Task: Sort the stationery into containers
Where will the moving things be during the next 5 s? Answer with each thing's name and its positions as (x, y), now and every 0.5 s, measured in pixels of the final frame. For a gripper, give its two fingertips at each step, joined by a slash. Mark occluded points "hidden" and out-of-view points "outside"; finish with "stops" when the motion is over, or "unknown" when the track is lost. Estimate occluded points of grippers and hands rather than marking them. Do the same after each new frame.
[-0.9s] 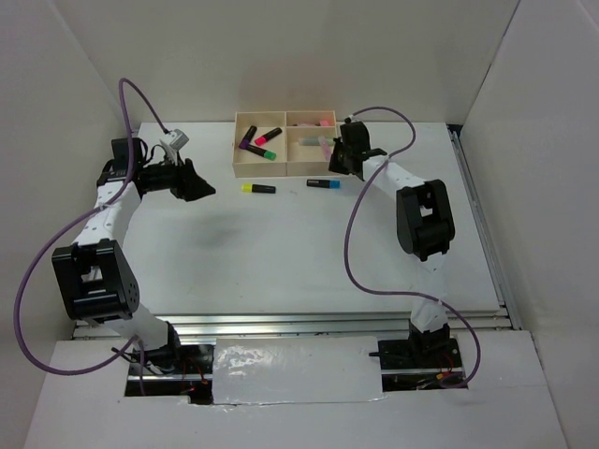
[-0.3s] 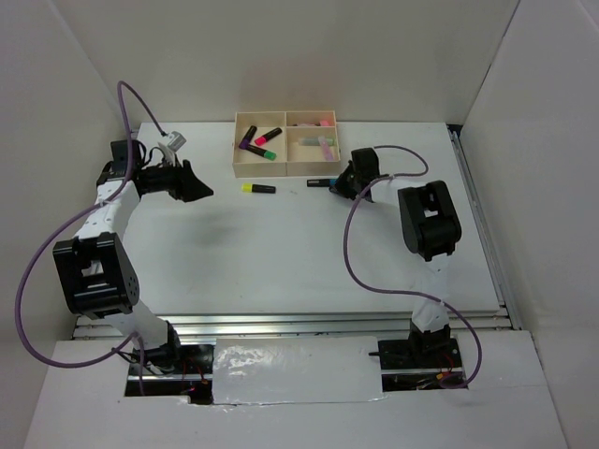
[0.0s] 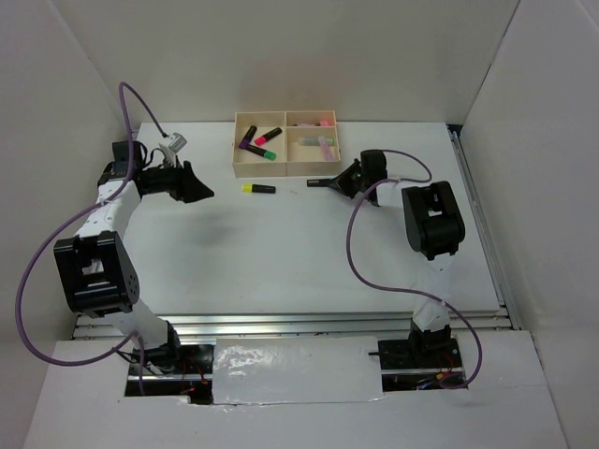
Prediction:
blue-capped black highlighter: (323, 183) (323, 183) (323, 185) (323, 189) (318, 202) (310, 210) (309, 210) (305, 203) (282, 138) hidden (261, 159)
robot's left gripper: (205, 187)/(214, 193) (205, 193)/(214, 198) (203, 201)/(212, 204) (200, 202)/(209, 205) (197, 205)/(206, 208) (195, 210)/(205, 213) (192, 208)/(202, 212) (190, 211)/(201, 215) (192, 213)/(203, 217) (193, 214)/(205, 219) (216, 208)/(228, 214)
robot's right gripper: (327, 183)/(327, 183) (324, 171)/(324, 171) (324, 169)/(324, 169) (326, 175)/(326, 175) (324, 196)/(324, 196) (316, 179)/(337, 189) (301, 214)/(322, 211) (308, 213)/(316, 212) (284, 155)/(292, 152) (260, 132)/(272, 128) (272, 131)/(291, 126)

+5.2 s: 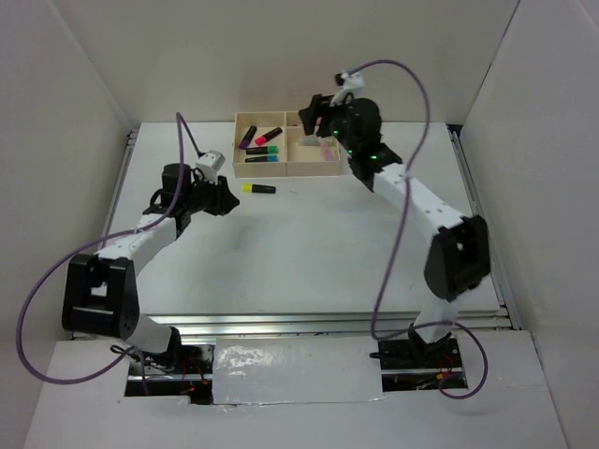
yellow-capped black highlighter: (258, 188) (258, 188) (258, 188) (253, 197) (246, 210) (245, 211) (245, 211) (246, 211) (248, 210) hidden (260, 138)
robot's left gripper: (232, 199)/(238, 201) (255, 183)/(260, 183) (259, 182)/(270, 182) (252, 187)/(264, 187) (242, 196)/(257, 198) (227, 185)/(244, 196) (238, 214)/(250, 225) (234, 214)/(246, 226) (239, 213)/(246, 219) (250, 168)/(257, 173) (254, 128)/(265, 134)
robot's right gripper: (300, 112)/(320, 108) (371, 179)/(390, 182) (374, 180)/(392, 184) (378, 177)/(396, 181) (379, 176)/(397, 179) (370, 183)/(390, 183) (370, 187)/(388, 187) (369, 189)/(387, 189) (369, 188)/(386, 188) (368, 191)/(384, 191) (367, 191)/(392, 190)

